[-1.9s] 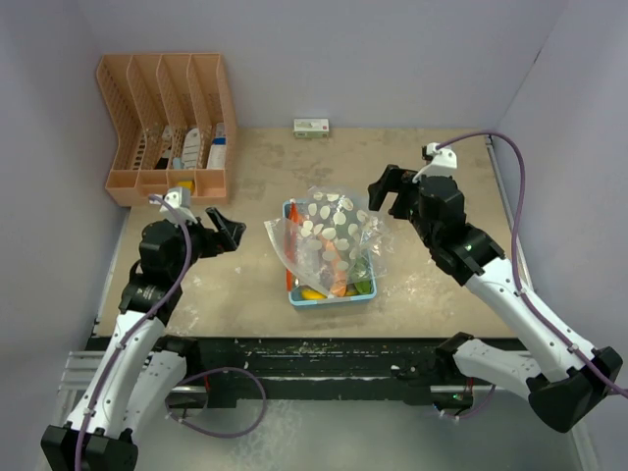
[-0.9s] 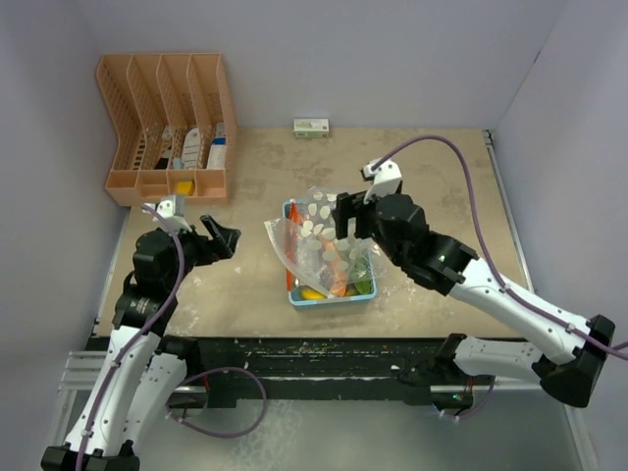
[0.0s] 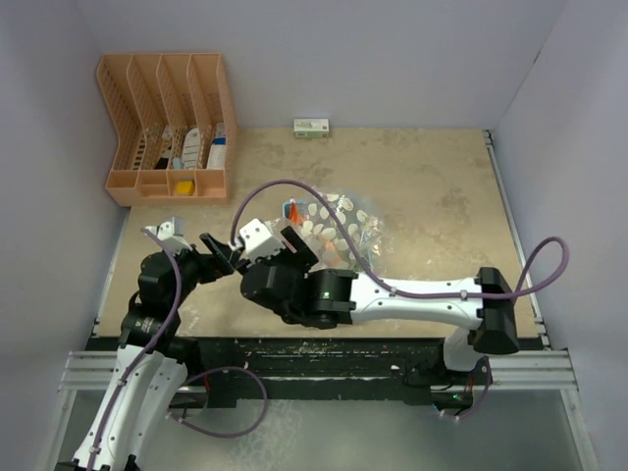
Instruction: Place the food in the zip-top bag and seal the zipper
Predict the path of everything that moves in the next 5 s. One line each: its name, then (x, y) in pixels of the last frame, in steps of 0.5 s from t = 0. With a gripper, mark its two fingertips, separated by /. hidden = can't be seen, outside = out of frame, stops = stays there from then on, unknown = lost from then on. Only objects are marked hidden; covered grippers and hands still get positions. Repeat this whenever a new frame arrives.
clear zip-top bag with white dots: (325, 238) (325, 238) (329, 235) (338, 204) (303, 186) (279, 192) (269, 195) (273, 192) (272, 185) (277, 184) (277, 192)
robot's left gripper: (215, 254)/(241, 247) (211, 259)/(237, 249) (211, 260)/(236, 250) (215, 259)/(240, 251) (236, 216)/(255, 226) (244, 208)/(259, 218) (242, 217)/(258, 221) (259, 230)/(275, 231) (244, 226)/(263, 226) (249, 219)/(260, 218) (255, 215)/(255, 215)
robot's right gripper: (266, 261)/(293, 240) (280, 275)/(300, 259) (303, 267)/(309, 264) (333, 235)/(333, 235) (336, 208)/(336, 208) (307, 211)/(307, 211) (293, 211)/(293, 211) (286, 208)/(286, 208) (293, 201)/(293, 201) (289, 201)/(289, 201) (285, 206)/(285, 206)

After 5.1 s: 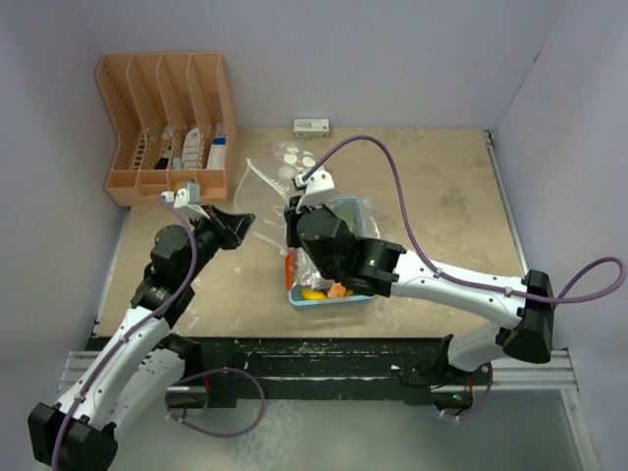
clear zip-top bag with white dots: (277, 193) (224, 188) (203, 196) (192, 198) (191, 202) (191, 203) (193, 204) (195, 204) stops
clear zip-top bag with orange zipper: (333, 245) (333, 245) (333, 245) (333, 245) (336, 244) (379, 225) (409, 240) (421, 253) stops
robot's left gripper: (252, 214)/(252, 214) (204, 202)/(204, 202) (186, 211)/(186, 211) (183, 215)/(183, 215) (182, 217)/(182, 217) (183, 217)/(183, 217) (187, 217)/(187, 217) stops
robot's right gripper: (286, 211)/(287, 211) (313, 216)/(345, 211) (297, 227)/(322, 221) (290, 224)/(309, 220) (310, 221)/(310, 221) (366, 194)/(366, 194) (398, 214)/(398, 214) (366, 217)/(396, 212) (306, 227)/(328, 215) (296, 246)/(321, 230) (298, 252)/(325, 235)

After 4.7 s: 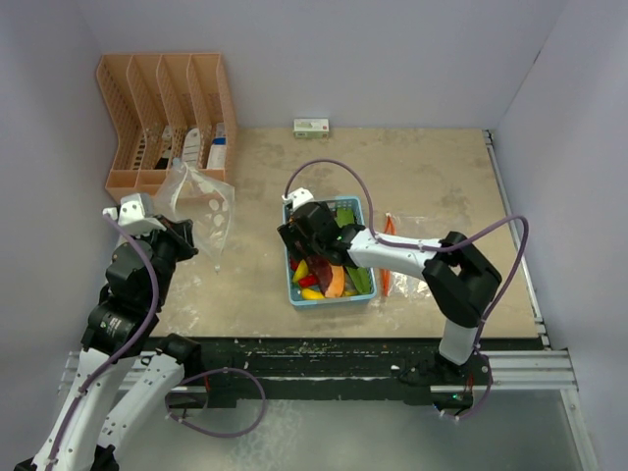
dark red and orange meat slab: (319, 255) (319, 255) (319, 250) (315, 247) (309, 254) (300, 263) (295, 269) (295, 269) (295, 269) (295, 268) (294, 264)
robot's right gripper: (295, 248)/(321, 232) (302, 251)/(326, 236) (309, 238)/(317, 233) (294, 236)/(300, 234) (283, 248)/(304, 239) (278, 257)/(305, 239) (283, 252)/(312, 235) (302, 268)/(327, 253) (304, 278)/(325, 267) (301, 285)/(321, 277) (305, 278)/(305, 278)

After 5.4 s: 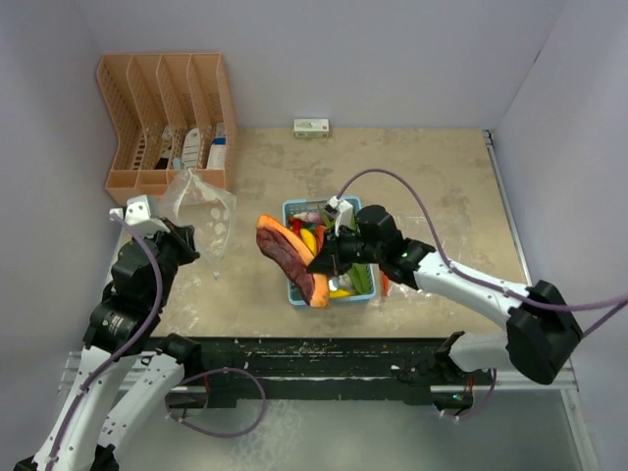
clear zip-top bag with white dots: (200, 214) (214, 218) (226, 222) (230, 216) (231, 213) (233, 210) (237, 206) (238, 204) (239, 197) (240, 199) (242, 239)
dark red and orange meat slab: (293, 260) (290, 242) (281, 243) (271, 247) (269, 248) (269, 248) (261, 236) (252, 221) (250, 205) (249, 202) (249, 248)
robot's left gripper: (191, 226)/(191, 226) (206, 224)/(206, 224) (226, 230)/(226, 230) (227, 225)/(227, 225) (229, 225)/(229, 225) (236, 221)/(236, 221) (244, 217)/(244, 217) (250, 224)/(250, 224) (253, 227)/(253, 227) (256, 227)/(256, 227) (254, 216)/(254, 216)
robot's right gripper: (309, 267)/(309, 267) (309, 251)/(310, 250) (300, 252)/(301, 252) (287, 254)/(288, 254) (289, 239)/(289, 238) (285, 246)/(286, 246) (272, 233)/(273, 233) (267, 233)/(268, 232) (260, 212)/(261, 212) (261, 199)/(272, 197) (260, 207)/(286, 199)

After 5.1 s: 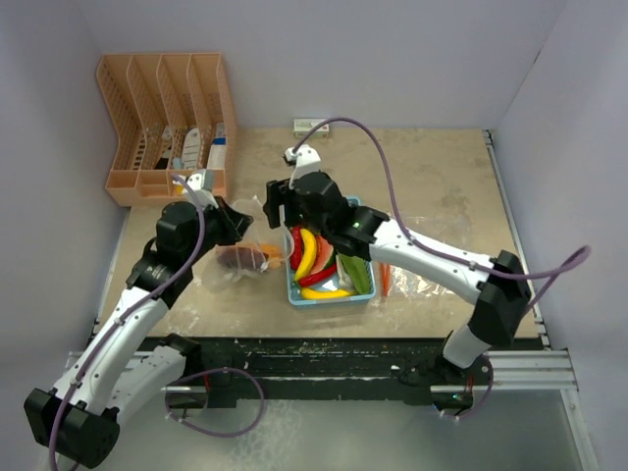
clear zip-top bag with white dots: (242, 247) (246, 249) (245, 250) (245, 250) (245, 250) (245, 250) (251, 244) (258, 242) (259, 248) (258, 254) (256, 258)
dark red and orange meat slab: (249, 257) (250, 254) (249, 254) (249, 254) (249, 254) (249, 254) (255, 250) (262, 250) (263, 254) (262, 259) (255, 264)
green leafy vegetable: (349, 252) (349, 252) (349, 252) (349, 243) (348, 234) (340, 215) (314, 192) (285, 195) (273, 200) (268, 204) (273, 218)
robot's left gripper: (251, 217)/(251, 217) (241, 230)/(241, 230) (241, 232)/(241, 232) (241, 232)/(241, 232) (242, 233)/(242, 233) (242, 233)/(242, 233) (248, 227)/(248, 227) (255, 220)/(255, 220) (256, 228)/(256, 228) (256, 234)/(256, 234) (252, 230)/(252, 230)
robot's right gripper: (266, 207)/(292, 198) (314, 223)/(343, 217) (320, 241)/(349, 233) (331, 234)/(357, 228) (343, 228)/(343, 228) (339, 193)/(339, 193) (313, 180)/(313, 180) (289, 180)/(289, 180) (279, 182)/(279, 182) (271, 195)/(271, 195) (272, 214)/(272, 214)

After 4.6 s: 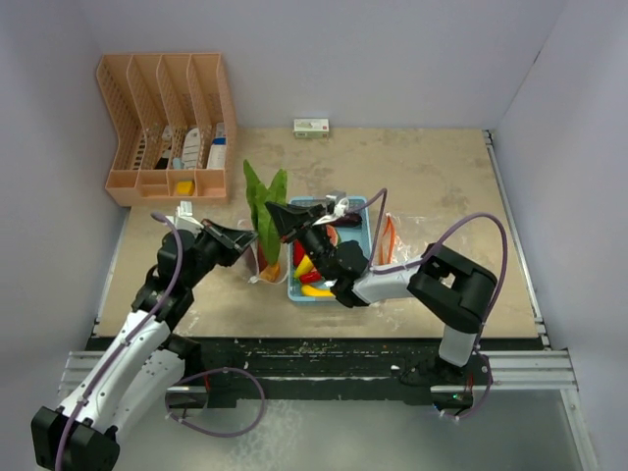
clear zip-top bag with white dots: (258, 254) (255, 259) (260, 255) (254, 256) (248, 258) (244, 257) (241, 256) (241, 252) (243, 247) stops
dark red and orange meat slab: (262, 259) (252, 266) (263, 261) (255, 264) (247, 267) (244, 268) (245, 267) (244, 264) (242, 261) stops
green leafy vegetable: (267, 209) (275, 222) (276, 210) (271, 219) (267, 228) (268, 241) (274, 258) (271, 268) (260, 270) (260, 271) (268, 269)
robot's left gripper: (256, 232)/(256, 232) (251, 229)/(251, 229) (253, 231)/(253, 231) (250, 229)/(250, 229) (243, 232)/(243, 232) (238, 230)/(238, 230) (238, 230)/(238, 230) (238, 210)/(238, 210) (241, 205)/(241, 205) (251, 215)/(251, 215) (250, 213)/(250, 213)
robot's right gripper: (268, 201)/(268, 201) (278, 216)/(278, 216) (280, 205)/(280, 205) (271, 201)/(271, 201) (267, 222)/(270, 220) (262, 224)/(278, 213) (284, 225)/(304, 215) (323, 222)/(339, 219) (295, 242)/(302, 237) (268, 256)/(274, 250) (282, 250)/(291, 246)

